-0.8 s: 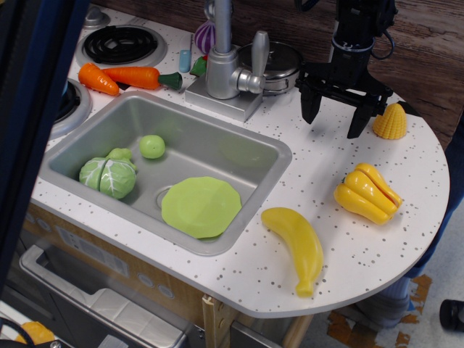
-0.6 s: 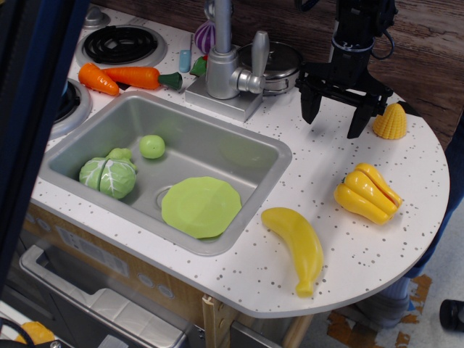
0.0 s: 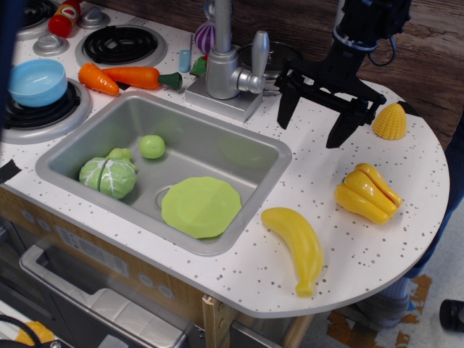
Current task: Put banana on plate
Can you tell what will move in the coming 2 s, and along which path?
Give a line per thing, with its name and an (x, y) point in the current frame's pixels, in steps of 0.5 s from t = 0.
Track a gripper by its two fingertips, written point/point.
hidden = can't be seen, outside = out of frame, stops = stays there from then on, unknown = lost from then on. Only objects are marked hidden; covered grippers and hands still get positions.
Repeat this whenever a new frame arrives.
yellow banana: (299, 245) (299, 245) (299, 245) (295, 246) (249, 193)
black robot gripper: (283, 128)/(331, 147) (272, 188)/(327, 197) (271, 233)/(326, 235) (274, 253)/(316, 252) (232, 201)/(269, 206)

